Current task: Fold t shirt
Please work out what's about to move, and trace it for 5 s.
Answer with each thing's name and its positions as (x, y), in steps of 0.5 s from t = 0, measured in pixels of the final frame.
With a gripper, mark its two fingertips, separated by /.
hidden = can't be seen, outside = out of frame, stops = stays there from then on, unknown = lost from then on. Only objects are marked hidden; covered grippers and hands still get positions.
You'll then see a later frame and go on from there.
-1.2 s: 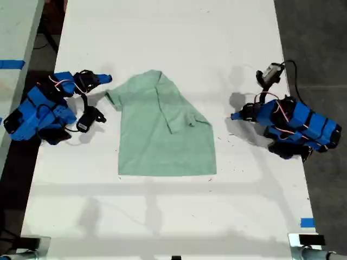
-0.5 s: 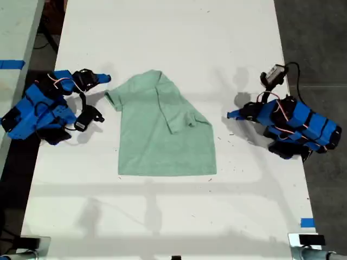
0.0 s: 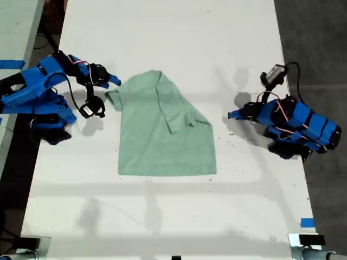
robot's left gripper: (113, 79)/(119, 77) (116, 89)/(122, 88) (127, 92)/(127, 91) (170, 108)/(170, 108) (165, 93)/(171, 93) (122, 79)/(122, 79) (119, 79)/(119, 79) (115, 78)/(115, 78) stops

